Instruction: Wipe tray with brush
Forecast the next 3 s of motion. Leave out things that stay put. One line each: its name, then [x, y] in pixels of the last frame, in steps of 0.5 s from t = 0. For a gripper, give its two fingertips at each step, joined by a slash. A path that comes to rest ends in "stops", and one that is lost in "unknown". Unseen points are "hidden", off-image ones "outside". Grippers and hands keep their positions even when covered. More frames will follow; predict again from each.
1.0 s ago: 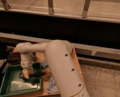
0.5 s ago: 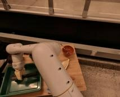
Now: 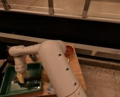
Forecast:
black brush: [27, 79] [31, 77] [33, 76] [26, 75] [27, 80] [34, 80] [33, 77]
robot's right gripper: [24, 84]/[25, 82] [31, 84]/[33, 83] [30, 79]/[32, 77] [23, 78]/[24, 76] [23, 84]/[24, 82] [31, 86]/[33, 85] [31, 81]/[33, 80]

